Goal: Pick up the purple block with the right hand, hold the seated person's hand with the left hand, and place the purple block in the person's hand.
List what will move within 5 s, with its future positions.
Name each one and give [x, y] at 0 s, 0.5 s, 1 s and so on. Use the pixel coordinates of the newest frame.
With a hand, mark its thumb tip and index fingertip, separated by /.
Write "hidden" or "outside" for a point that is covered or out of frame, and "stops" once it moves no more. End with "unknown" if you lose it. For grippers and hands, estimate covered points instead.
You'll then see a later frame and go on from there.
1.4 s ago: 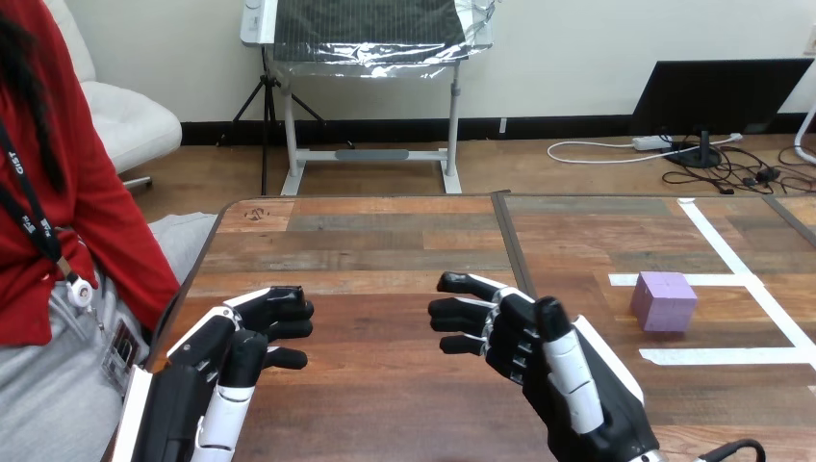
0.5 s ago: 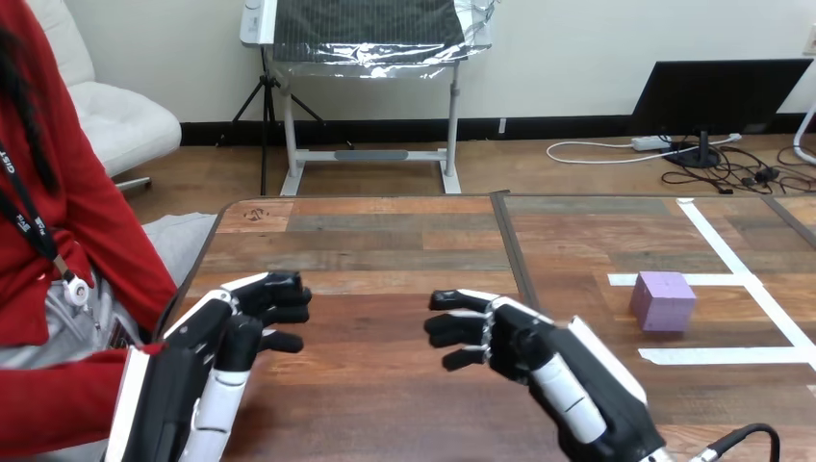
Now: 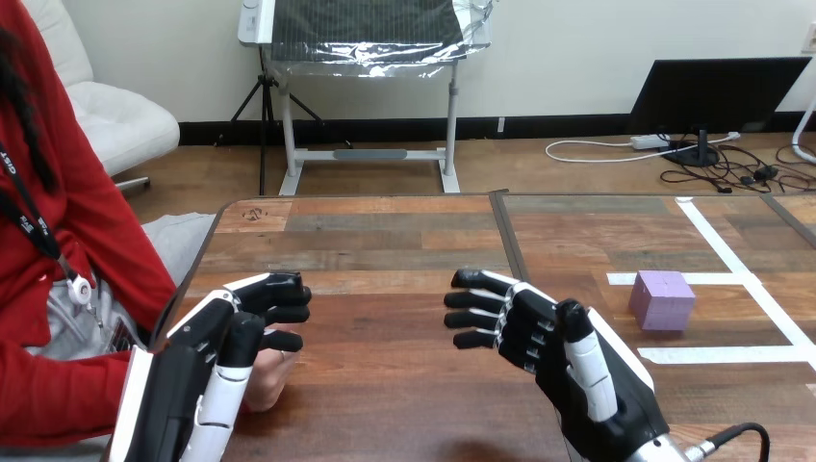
left robot hand: [247, 319]/[297, 280] [245, 316]/[294, 276] [242, 314]/[291, 273] [239, 315]/[289, 275] [238, 317]/[287, 280] [237, 317]/[285, 282] [236, 316]/[283, 283] stops
right robot hand: [569, 308]/[455, 278] [543, 305]/[462, 271] [517, 303]/[468, 263] [505, 305]/[488, 263] [502, 305]/[507, 263] [506, 287]/[523, 243] [515, 259]/[542, 210] [526, 256]/[559, 206] [538, 258]/[577, 210] [551, 261]/[594, 216] [563, 267]/[612, 228]

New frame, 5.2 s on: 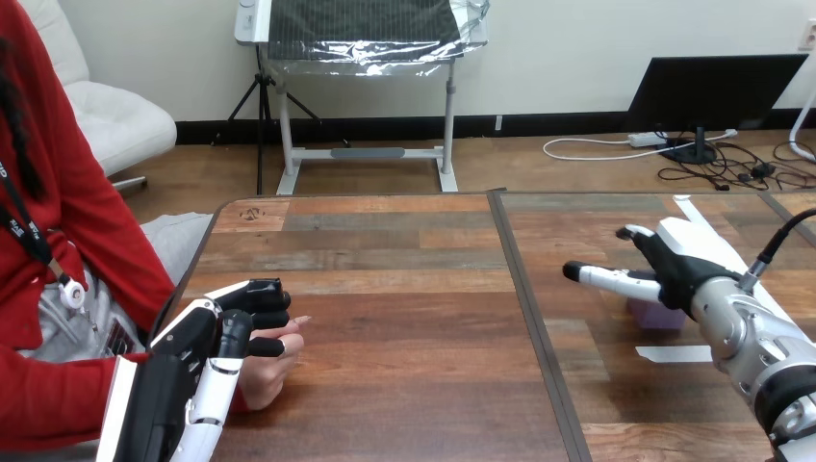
purple block: [662, 301] [662, 301] [662, 301] [662, 301] [661, 302] [655, 309] [651, 316] [650, 321] stops
right robot hand: [567, 269]/[620, 232] [579, 276]/[636, 241] [590, 288]/[648, 251] [595, 317]/[644, 264] [615, 340]/[640, 270] [630, 348]/[639, 276] [631, 354]/[640, 282] [631, 357]/[641, 287] [630, 355]/[640, 290] [626, 352]/[640, 292] [621, 350]/[638, 292]

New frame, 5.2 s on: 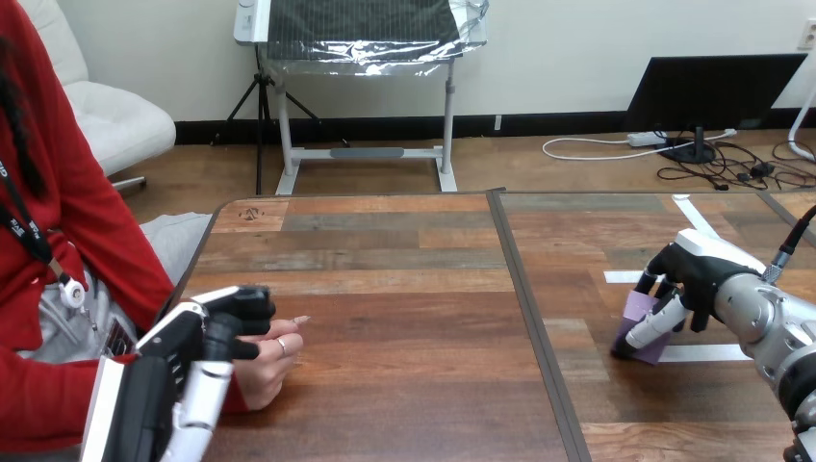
purple block: [645, 327] [630, 322] [618, 311] [614, 307] [609, 304] [604, 302] [603, 301] [601, 298] [597, 293] [589, 286] [585, 282]
left robot hand: [224, 319]/[267, 292] [237, 341]/[217, 285] [249, 378]/[182, 269] [223, 375]/[171, 248] [203, 374]/[169, 239] [209, 399]/[190, 269] [218, 423]/[220, 300] [224, 424]/[233, 306] [229, 421]/[241, 307] [227, 426]/[240, 316] [228, 425]/[240, 315]
right robot hand: [618, 350]/[636, 291] [607, 343]/[621, 285] [600, 333]/[609, 276] [595, 330]/[604, 271] [591, 327]/[599, 269] [586, 325]/[594, 267] [586, 324]/[593, 267] [583, 321]/[590, 263] [579, 316]/[586, 258] [573, 309]/[579, 251] [568, 305]/[574, 246]
person's hand: [307, 319]/[300, 341] [307, 319]/[300, 342] [315, 324]/[306, 346] [317, 328]/[307, 350] [320, 331]/[308, 352] [323, 333]/[311, 353] [324, 333]/[311, 354] [325, 334]/[312, 355] [328, 337]/[314, 357] [334, 342]/[319, 359] [340, 346]/[323, 362]

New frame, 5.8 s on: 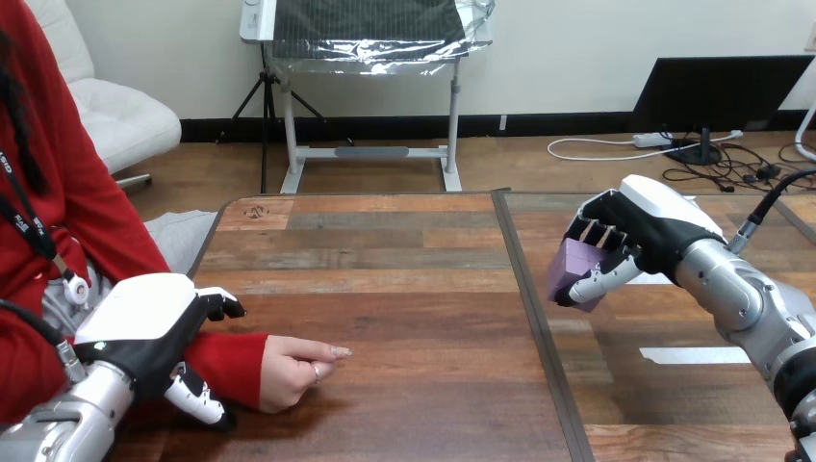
purple block: [578, 274] [575, 272] [573, 270] [571, 269] [568, 269] [564, 270] [557, 270] [549, 271] [533, 274] [511, 277] [486, 279]
left robot hand: [229, 422]/[241, 313] [230, 422]/[237, 321] [231, 421]/[234, 329] [234, 418]/[233, 333] [240, 414]/[235, 336] [244, 411]/[236, 337] [247, 411]/[237, 338] [251, 408]/[239, 335] [261, 393]/[246, 319] [272, 379]/[254, 305] [280, 367]/[261, 293]
right robot hand: [561, 297]/[566, 239] [559, 296]/[564, 237] [557, 294]/[562, 235] [555, 294]/[559, 235] [552, 294]/[556, 235] [548, 294]/[552, 235] [543, 295]/[545, 236] [535, 297]/[536, 237] [520, 301]/[522, 240] [500, 304]/[497, 243] [477, 308]/[470, 245]
person's hand: [349, 352]/[331, 368] [351, 352]/[334, 368] [354, 352]/[336, 368] [354, 352]/[337, 367] [354, 351]/[337, 367] [354, 349]/[339, 367] [356, 345]/[345, 370] [360, 338]/[356, 369] [369, 318]/[389, 360] [376, 299]/[413, 364] [384, 282]/[421, 363]

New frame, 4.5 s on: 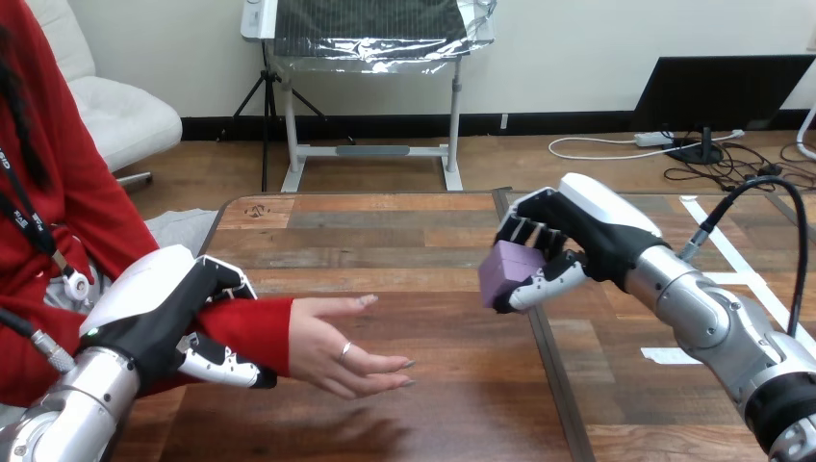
purple block: [511, 277] [486, 279] [461, 281] [437, 281] [418, 277] [413, 277] [409, 276] [405, 273] [405, 267] [408, 262] [411, 259]
left robot hand: [272, 379]/[254, 305] [280, 367]/[261, 293] [289, 355]/[269, 281] [297, 344]/[277, 270] [306, 333]/[284, 259] [309, 329]/[288, 256] [312, 325]/[292, 252] [315, 321]/[295, 247] [318, 314]/[298, 240] [328, 307]/[310, 231] [344, 298]/[327, 221]
right robot hand: [500, 304]/[497, 243] [477, 308]/[470, 245] [453, 312]/[444, 247] [431, 315]/[418, 248] [413, 311]/[398, 243] [406, 312]/[392, 240] [400, 311]/[388, 237] [397, 307]/[386, 233] [395, 300]/[387, 225] [396, 291]/[392, 219] [396, 282]/[399, 216]
person's hand: [376, 299]/[413, 364] [384, 282]/[421, 363] [392, 266]/[429, 362] [399, 252]/[436, 362] [407, 248]/[439, 364] [408, 244]/[439, 362] [411, 241]/[439, 359] [414, 239]/[439, 357] [414, 233]/[440, 352] [414, 226]/[443, 347] [414, 219]/[447, 341]

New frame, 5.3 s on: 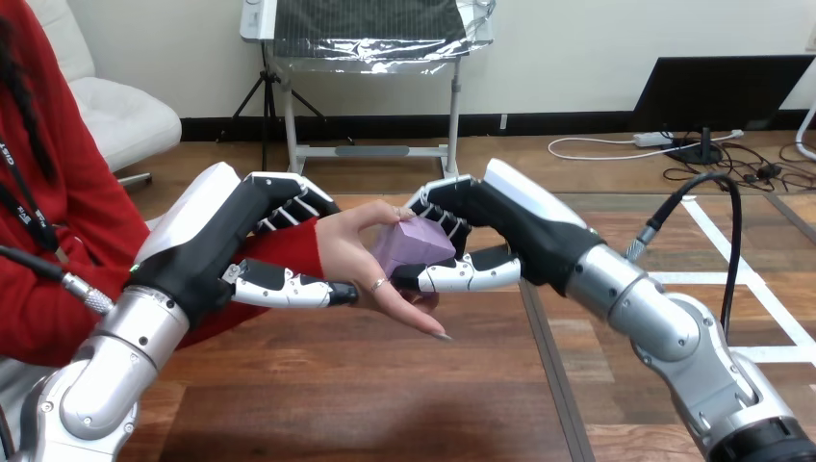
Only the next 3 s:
purple block: [413, 257] [413, 263] [413, 273] [415, 293] [406, 334] [375, 359] [340, 365]
left robot hand: [353, 294]/[338, 214] [355, 304]/[340, 220] [361, 313]/[344, 227] [371, 316]/[346, 225] [370, 320]/[339, 222] [352, 328]/[314, 229] [331, 337]/[288, 239]
right robot hand: [396, 277]/[403, 214] [404, 263]/[410, 222] [414, 253]/[413, 230] [426, 256]/[411, 243] [448, 269]/[418, 256] [475, 287]/[428, 266] [496, 302]/[435, 274]
person's hand: [414, 214]/[449, 338] [412, 221]/[453, 340] [410, 231]/[455, 347] [412, 251]/[455, 364] [411, 292]/[448, 399] [378, 321]/[415, 409] [339, 332]/[376, 397]

